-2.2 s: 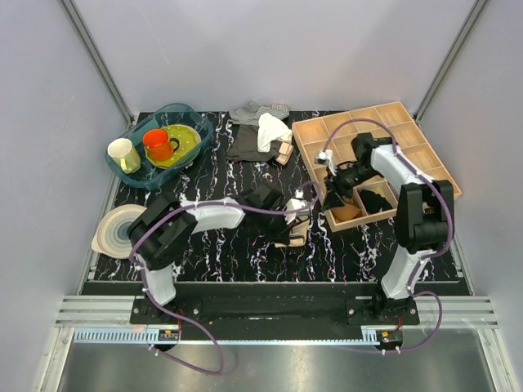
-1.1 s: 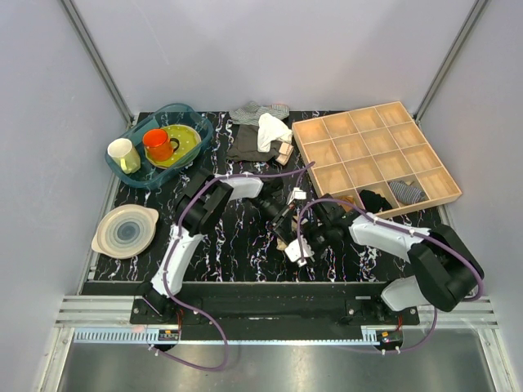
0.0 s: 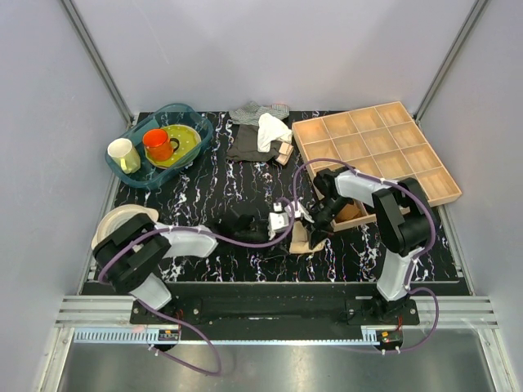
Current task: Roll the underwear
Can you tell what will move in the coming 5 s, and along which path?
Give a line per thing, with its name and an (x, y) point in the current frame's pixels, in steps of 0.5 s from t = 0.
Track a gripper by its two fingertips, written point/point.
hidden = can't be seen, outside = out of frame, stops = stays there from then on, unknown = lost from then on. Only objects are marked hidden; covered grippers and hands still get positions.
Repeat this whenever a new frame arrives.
beige underwear: (307, 238) (316, 243) (317, 244) (312, 245) (305, 248) (308, 251) hidden hidden hidden hidden hidden
left gripper: (274, 255)/(289, 252) (303, 251)/(308, 243) (309, 253)/(313, 244) (304, 253)/(309, 245) (293, 256)/(300, 249) (293, 261)/(299, 257) (296, 256)/(302, 252) (296, 247)/(302, 243) (293, 241)/(300, 237) (282, 231)/(293, 232) (277, 228)/(291, 231)
right gripper: (311, 247)/(315, 244) (316, 243)/(321, 241) (316, 240)/(322, 237) (319, 236)/(330, 236) (325, 234)/(345, 233) (339, 243)/(363, 240) (334, 250)/(355, 251) (318, 254)/(333, 261) (305, 254)/(317, 264) (301, 252)/(309, 258) (301, 251)/(306, 256)

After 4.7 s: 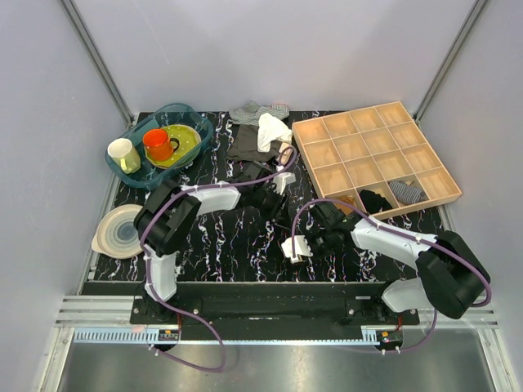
beige underwear: hidden hidden (295, 247) (298, 247) (300, 247) (302, 247) hidden (304, 243) (307, 245) (309, 247) (310, 249)
left gripper: (276, 225)/(290, 229) (278, 230)/(291, 232) (259, 235)/(276, 238) (269, 244)/(283, 242) (280, 252)/(290, 246) (291, 259)/(298, 249) (296, 257)/(303, 247) (293, 250)/(301, 243) (292, 248)/(301, 241) (295, 250)/(304, 244) (300, 255)/(307, 246)
right gripper: (301, 251)/(306, 256) (301, 251)/(306, 256) (302, 247)/(308, 251) (301, 244)/(308, 247) (300, 241)/(307, 243) (300, 239)/(307, 240) (300, 236)/(308, 238) (301, 225)/(310, 227) (303, 217)/(314, 220) (305, 218)/(316, 221) (304, 227)/(314, 228)

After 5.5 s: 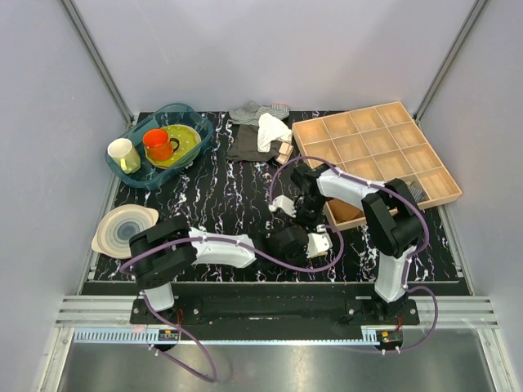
beige underwear: (311, 250) hidden hidden (302, 255) (305, 235) (312, 206) (355, 197) (398, 188) (434, 181) stops
left gripper: (305, 260)/(311, 249) (305, 262)/(311, 251) (297, 269)/(306, 258) (270, 246)/(281, 237) (250, 240)/(263, 228) (234, 237)/(248, 221) (233, 239)/(249, 221) (233, 241)/(250, 221) (233, 244)/(252, 222) (233, 248)/(253, 226) (232, 243)/(253, 221)
right gripper: (302, 235)/(312, 234) (298, 241)/(307, 240) (297, 244)/(305, 242) (303, 256)/(308, 254) (308, 239)/(312, 237) (316, 211)/(320, 210) (359, 203)/(363, 201) (402, 195)/(406, 193) (439, 188)/(443, 186) (432, 187)/(439, 188) (429, 173)/(441, 183)

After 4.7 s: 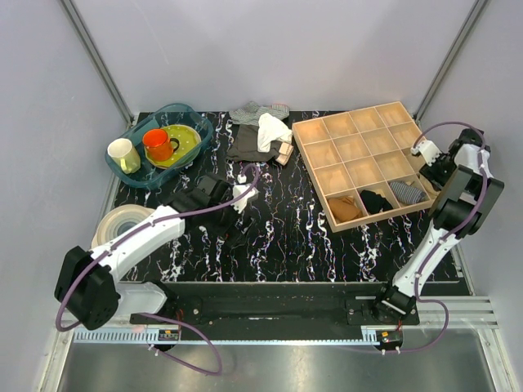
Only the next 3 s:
left gripper: (233, 247)/(253, 224) (231, 240)/(252, 218) (212, 216)/(230, 201) (194, 212)/(214, 188) (185, 213)/(206, 185) (184, 218)/(205, 190) (182, 223)/(204, 194)
right gripper: (427, 181)/(438, 189) (430, 166)/(444, 177) (415, 155)/(433, 164) (421, 151)/(440, 159) (425, 152)/(444, 160) (424, 157)/(443, 164) (423, 161)/(442, 169)

